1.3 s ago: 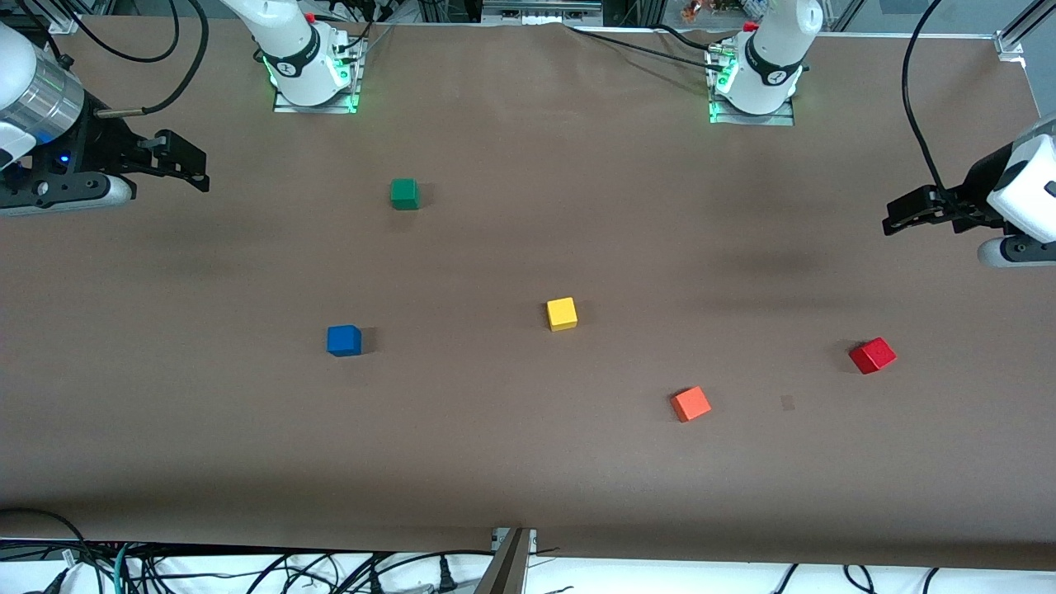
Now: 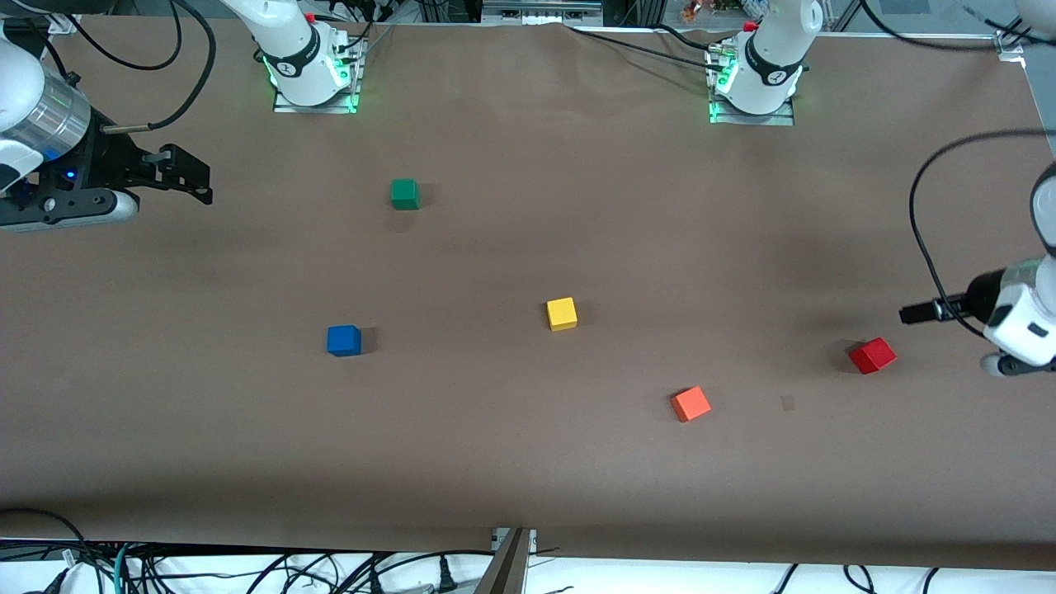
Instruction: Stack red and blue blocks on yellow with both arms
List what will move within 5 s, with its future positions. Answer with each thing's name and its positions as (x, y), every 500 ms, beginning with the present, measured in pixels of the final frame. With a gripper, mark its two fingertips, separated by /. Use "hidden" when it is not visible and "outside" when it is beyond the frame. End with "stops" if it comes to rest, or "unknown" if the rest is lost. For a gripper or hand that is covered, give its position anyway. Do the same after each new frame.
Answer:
red block: (871, 355) (871, 355) (871, 355) (870, 356) (840, 360) (727, 346) hidden hidden hidden hidden (563, 302)
blue block: (343, 340) (343, 340) (343, 340) (343, 340) (343, 340) (343, 340) (343, 340) (343, 340) (346, 341) (343, 337) (365, 322)
robot's left gripper: (904, 316)/(958, 306) (888, 358)/(931, 345) (865, 369)/(903, 355) (859, 365)/(885, 354) (848, 373)/(871, 365) (718, 355)/(746, 353) (583, 313)/(610, 309) (555, 310)/(581, 305) (549, 308)/(574, 303) (539, 311)/(578, 303) (637, 351)/(690, 342)
robot's right gripper: (141, 206)/(208, 199) (141, 207)/(207, 200) (140, 209)/(206, 203) (145, 213)/(210, 207) (145, 214)/(210, 207) (161, 221)/(223, 214) (226, 283)/(280, 279) (300, 335)/(344, 333) (331, 347)/(369, 346) (334, 343)/(358, 342) (343, 330)/(372, 328)

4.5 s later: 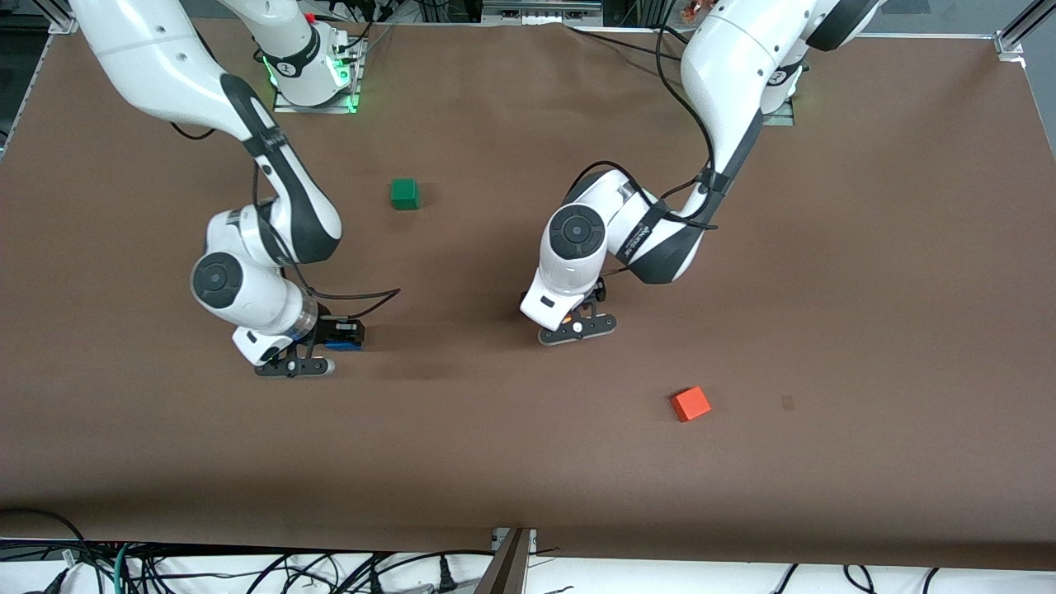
blue block: (343, 337) (367, 321) (493, 284) hidden hidden hidden hidden hidden hidden (561, 289) (561, 289)
robot's left gripper: (538, 313)/(580, 305) (651, 353)/(706, 343) (794, 312)/(857, 305) (897, 255)/(966, 253) (890, 241)/(954, 238) (893, 242)/(957, 238) (890, 242)/(954, 239) stops
robot's right gripper: (332, 342)/(356, 341) (351, 328)/(379, 325) (476, 290)/(505, 287) (528, 293)/(556, 289) (544, 293)/(572, 289) (546, 299)/(573, 295) (546, 299)/(577, 294) (527, 298)/(575, 293) (458, 273)/(516, 275) (310, 227)/(372, 227) (184, 182)/(246, 176)

